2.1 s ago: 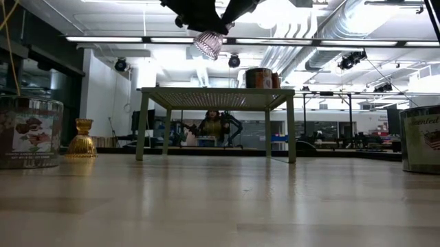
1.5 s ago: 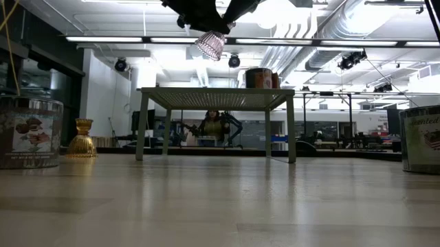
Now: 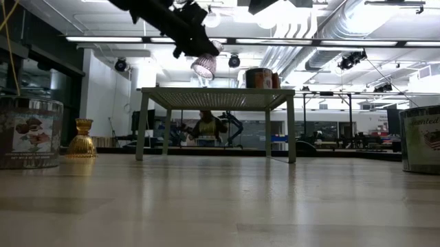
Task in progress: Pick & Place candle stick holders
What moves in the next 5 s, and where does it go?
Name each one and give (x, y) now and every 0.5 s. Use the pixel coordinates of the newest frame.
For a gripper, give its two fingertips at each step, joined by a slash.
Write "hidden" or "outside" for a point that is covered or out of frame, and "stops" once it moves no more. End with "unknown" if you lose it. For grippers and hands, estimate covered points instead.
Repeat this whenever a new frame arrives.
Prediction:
pink glass candlestick holder: (208, 59) (198, 66) (190, 71) (188, 76) (185, 81) stops
robot's left gripper: (215, 57)/(218, 54) (204, 67)/(205, 62) (195, 70)/(195, 66) (193, 75)/(193, 72) (192, 79)/(193, 77) (192, 84)/(194, 82) (192, 86)/(193, 84) (192, 88)/(193, 85) (192, 90)/(193, 86) (190, 90)/(192, 83) (187, 90)/(189, 82)

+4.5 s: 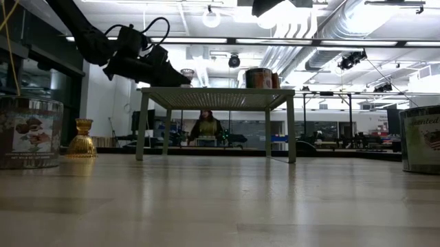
robot's left gripper: (190, 90)/(192, 83) (187, 90)/(189, 82) (167, 83)/(171, 77) (125, 105)/(136, 100) (101, 100)/(116, 98) (76, 112)/(93, 114) (67, 115)/(85, 118) (70, 117)/(87, 118) stops

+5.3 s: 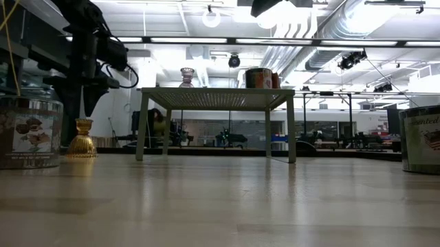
amber glass candlestick holder: (82, 139) (81, 139) (82, 139) (81, 139) (84, 137) (90, 127) (97, 117) (103, 101) (112, 76) (125, 61) (141, 59)
robot's left gripper: (70, 117)/(87, 118) (65, 129)/(84, 129) (72, 129)/(81, 129) (79, 128)/(80, 128) (81, 127)/(83, 127) (83, 124)/(84, 124) (93, 111)/(94, 111) (101, 90)/(102, 89) (108, 65)/(109, 64) (116, 51)/(118, 50) (142, 51)/(143, 51)

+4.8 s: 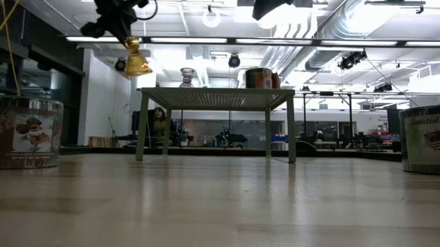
amber glass candlestick holder: (136, 58) (148, 61) (160, 64) (173, 68) (173, 71) (173, 74) (173, 75) stops
robot's left gripper: (130, 48)/(131, 48) (157, 57)/(158, 56) (165, 56)/(166, 55) (167, 58)/(168, 57) (168, 61)/(169, 60) (169, 67)/(171, 66) (169, 69)/(171, 68) (168, 70)/(171, 69) stops

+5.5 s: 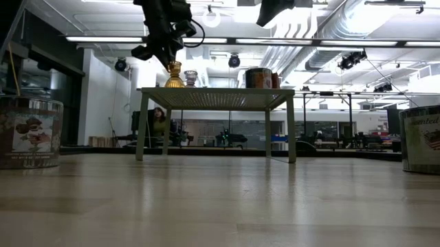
robot's left gripper: (170, 74)/(172, 73) (170, 74)/(174, 72) (167, 76)/(176, 71) (167, 75)/(178, 69) (167, 75)/(178, 69) (171, 67)/(180, 59) (163, 39)/(172, 32) (148, 2)/outside (159, 13)/(165, 0) (148, 37)/(151, 23) (147, 64)/(150, 50)
robot's right gripper: (258, 24)/(261, 26) (258, 24)/(261, 26) (258, 24)/(261, 26) (259, 24)/(261, 26) (261, 26)/(264, 28) (262, 26)/(265, 28) (266, 28)/(269, 30) (269, 30)/(272, 32) (278, 37)/(281, 38) (284, 43)/(286, 44) (323, 63)/(325, 65)

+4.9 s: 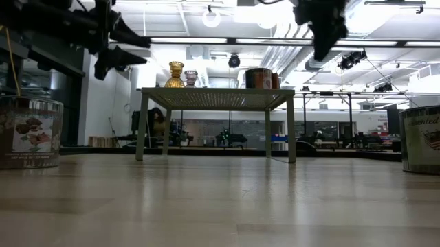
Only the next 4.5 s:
robot's left gripper: (148, 60)/(151, 45) (142, 79)/(147, 66) stops
robot's right gripper: (314, 60)/(317, 62) (344, 72)/(348, 74) (358, 76)/(365, 78) (365, 73)/(376, 74) (383, 79)/(395, 79) (392, 102)/(406, 102) (392, 111)/(406, 111) (390, 112)/(404, 113) (395, 116)/(409, 116) (396, 121)/(411, 121)

